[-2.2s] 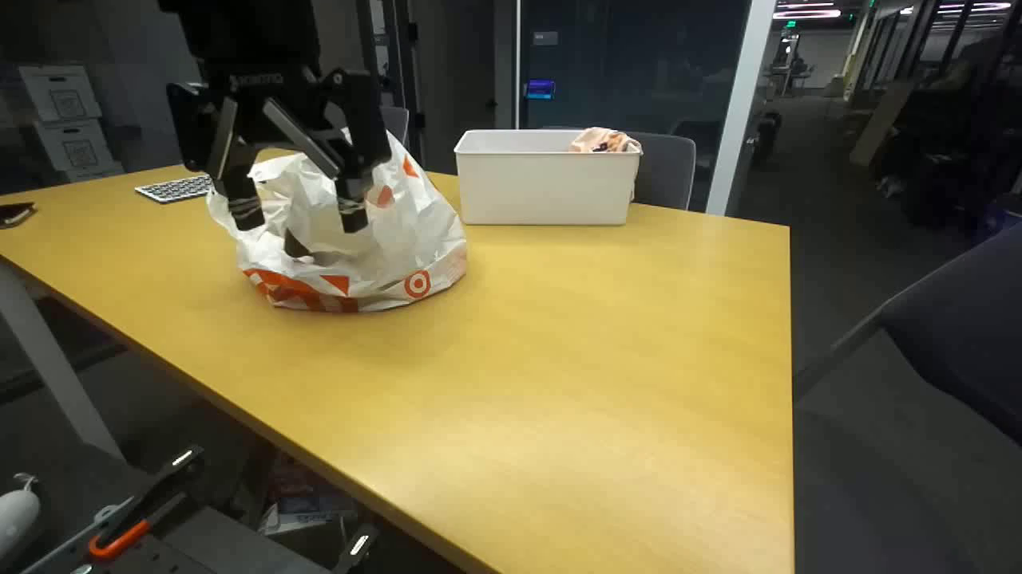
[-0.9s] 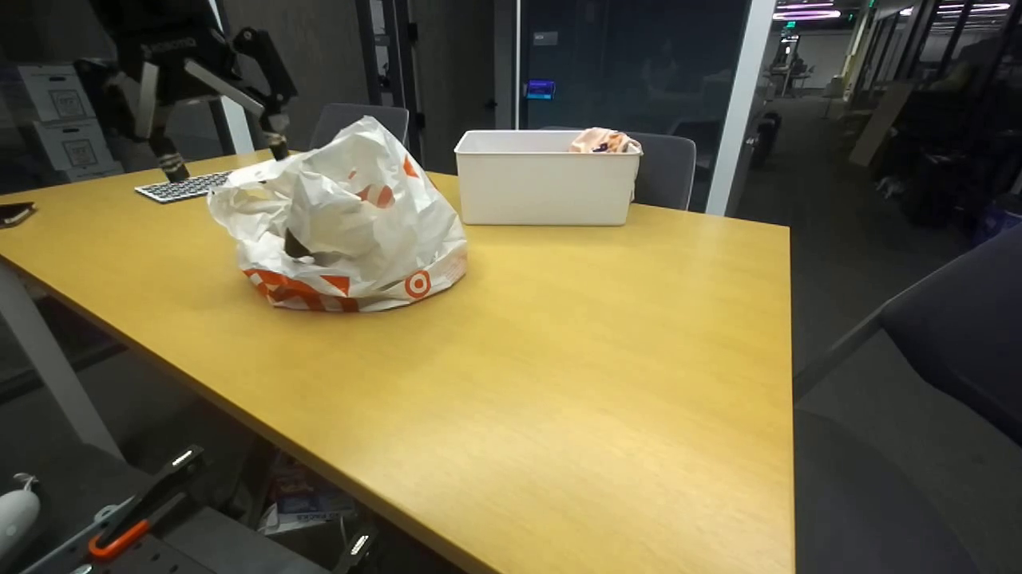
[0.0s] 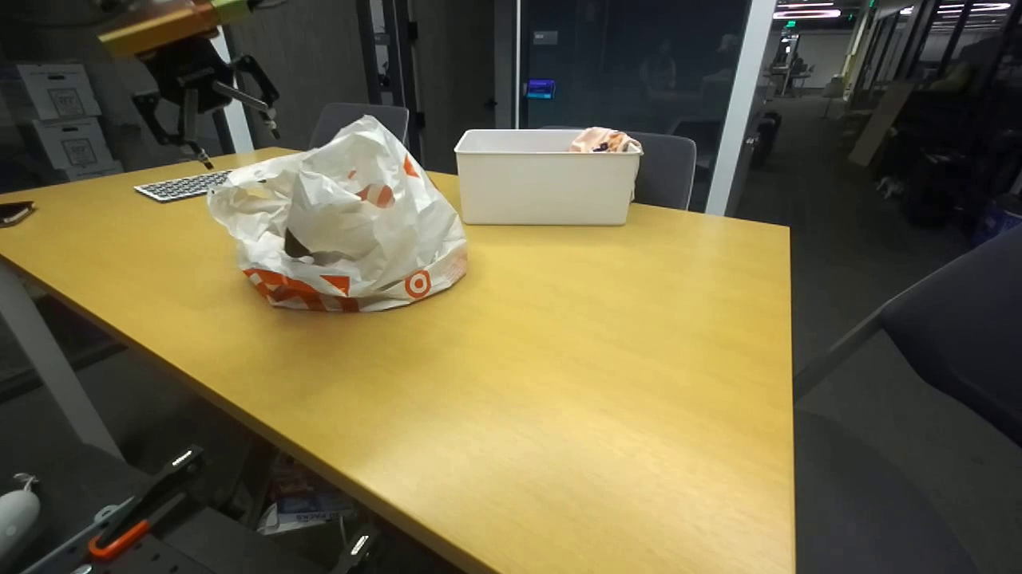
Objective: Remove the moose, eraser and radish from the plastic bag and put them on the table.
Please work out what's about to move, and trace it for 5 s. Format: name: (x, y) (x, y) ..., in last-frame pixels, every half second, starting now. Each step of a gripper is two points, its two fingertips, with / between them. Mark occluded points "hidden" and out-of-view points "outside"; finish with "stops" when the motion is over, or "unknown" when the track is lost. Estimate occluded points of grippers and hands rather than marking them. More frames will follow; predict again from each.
brown plush moose: (319, 255) (319, 255) (319, 255) (313, 252) (303, 246) (266, 168) (255, 111) (272, 97) (328, 144) (409, 233) (475, 267)
white and red plastic bag: (342, 225) (342, 225) (343, 226) (341, 226) (338, 225) (338, 204) (331, 199) (318, 210) (302, 220) (287, 232) (288, 233)
gripper: (274, 138)/(215, 166) (331, 193)/(278, 217) (350, 232)/(297, 253) (343, 246)/(316, 257) (322, 245)/(314, 248) (285, 172)/(275, 174) (273, 106)/(264, 112) (296, 99)/(289, 108) (368, 122)/(360, 132) (439, 244)/(429, 251) (501, 248)/(483, 265)

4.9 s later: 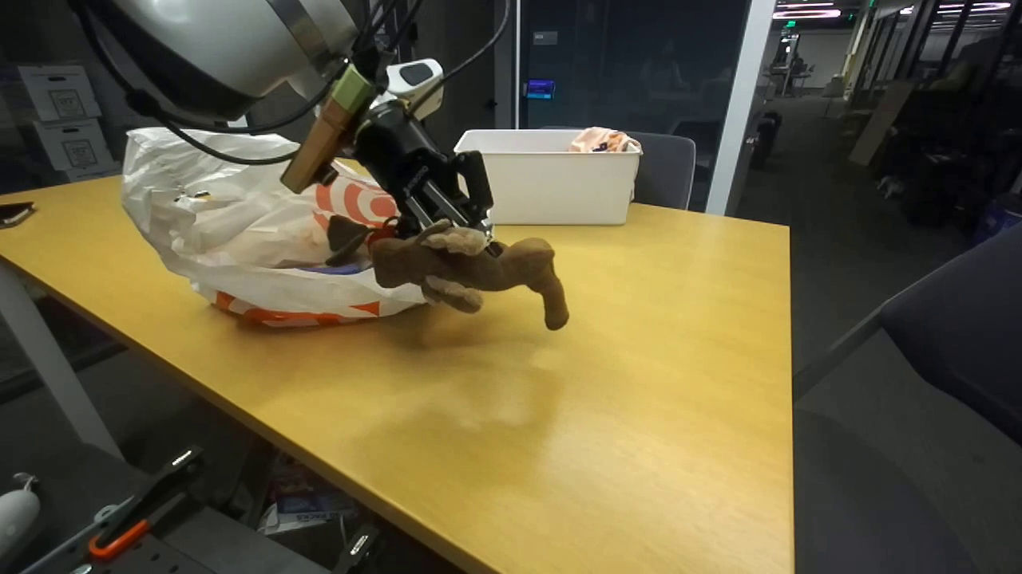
brown plush moose: (471, 269) (506, 305) (530, 394) stops
gripper: (497, 258)/(483, 270) (486, 178)/(447, 223) (439, 180)/(385, 211) (385, 205)/(318, 231) (414, 204)/(348, 237) (414, 210)/(349, 243) (343, 228)/(273, 254) (331, 244)/(260, 267) (357, 252)/(295, 275) (417, 254)/(361, 273) (414, 300)/(369, 311)

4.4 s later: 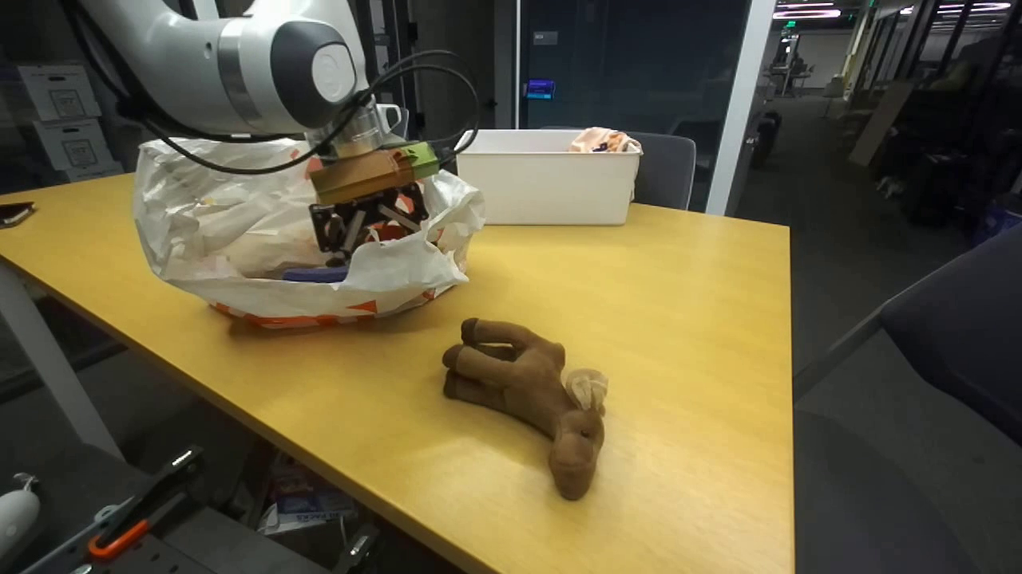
dark grey eraser: hidden hidden hidden hidden (284, 193) (340, 167) (445, 154) (515, 197) (561, 276) (573, 297) (573, 297)
gripper: (408, 247)/(353, 268) (419, 292)/(368, 305) (396, 296)/(376, 303) (369, 261)/(367, 262) (298, 264)/(292, 265) (363, 224)/(358, 225) (489, 210)/(477, 215) (536, 193)/(468, 218) (435, 209)/(344, 229) (318, 191)/(226, 212) (302, 192)/(213, 215)

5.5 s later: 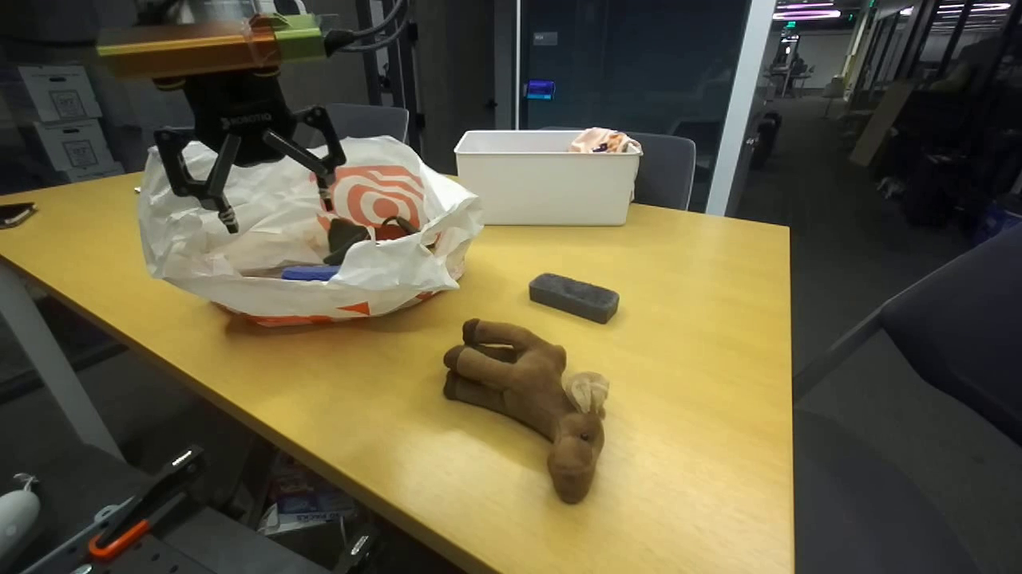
red plush radish with green leaves: (372, 242) (372, 242) (372, 242) (372, 242) hidden hidden (331, 250) (328, 236) (320, 259) (322, 263) (317, 216)
white and red plastic bag: (305, 230) (306, 230) (307, 231) (321, 236) (326, 236) (325, 235) (293, 245) (272, 244) (255, 260) stops
blue flat item: (311, 276) (311, 276) (311, 276) (311, 276) hidden hidden (297, 281) hidden (241, 309) stops
gripper: (328, 209)/(241, 230) (355, 253)/(284, 275) (372, 232)/(319, 260) (399, 237)/(352, 262) (402, 241)/(372, 264) (387, 250)/(379, 258) (357, 241)/(349, 248) (349, 225)/(339, 234) (356, 249)/(337, 261) (349, 261)/(345, 263) (348, 239)/(343, 242)

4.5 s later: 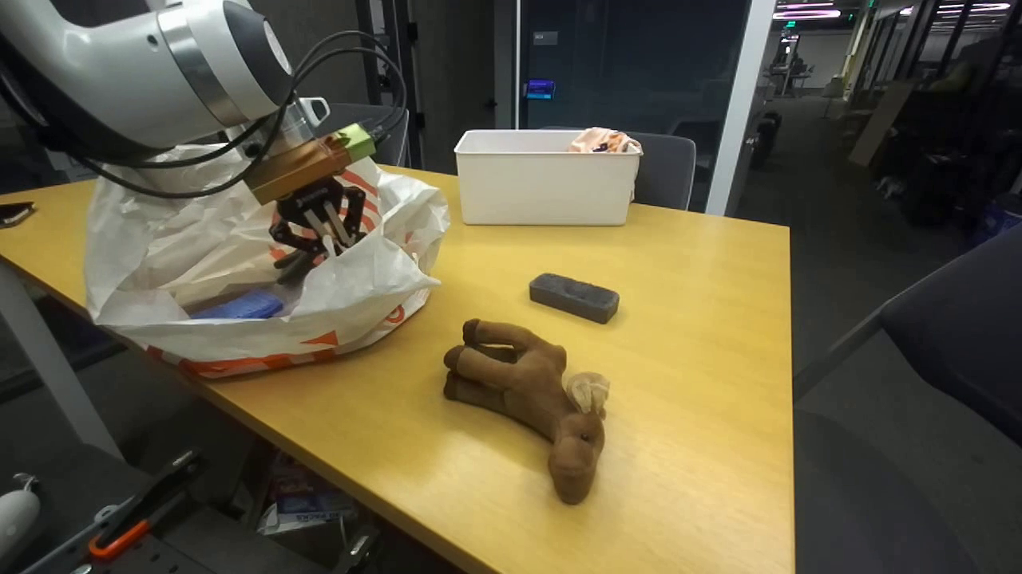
red plush radish with green leaves: (323, 266) (317, 219) (312, 172) (312, 124) (394, 73) (423, 150) (451, 226) (474, 287) stops
gripper: (349, 262)/(345, 265) (348, 240)/(343, 243) (307, 209)/(300, 212) (300, 93)/(293, 97) (383, 58)/(378, 62) (485, 43)/(479, 51) (508, 27)/(475, 73) (467, 61)/(410, 108) (347, 144)/(266, 173) (313, 145)/(225, 169) (316, 152)/(228, 177)

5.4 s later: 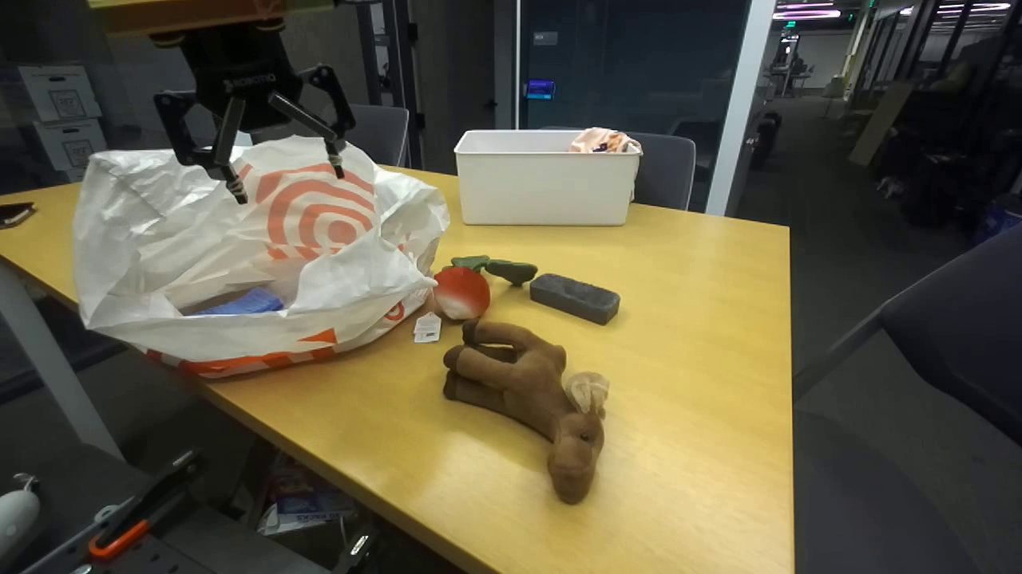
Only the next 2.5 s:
white and red plastic bag: (254, 257) (254, 257) (254, 257) (266, 260) (279, 260) (287, 260)
gripper: (338, 176)/(250, 200) (342, 180)/(255, 204) (342, 187)/(261, 211) (360, 192)/(301, 215) (399, 207)/(351, 221) (399, 211)/(351, 224)

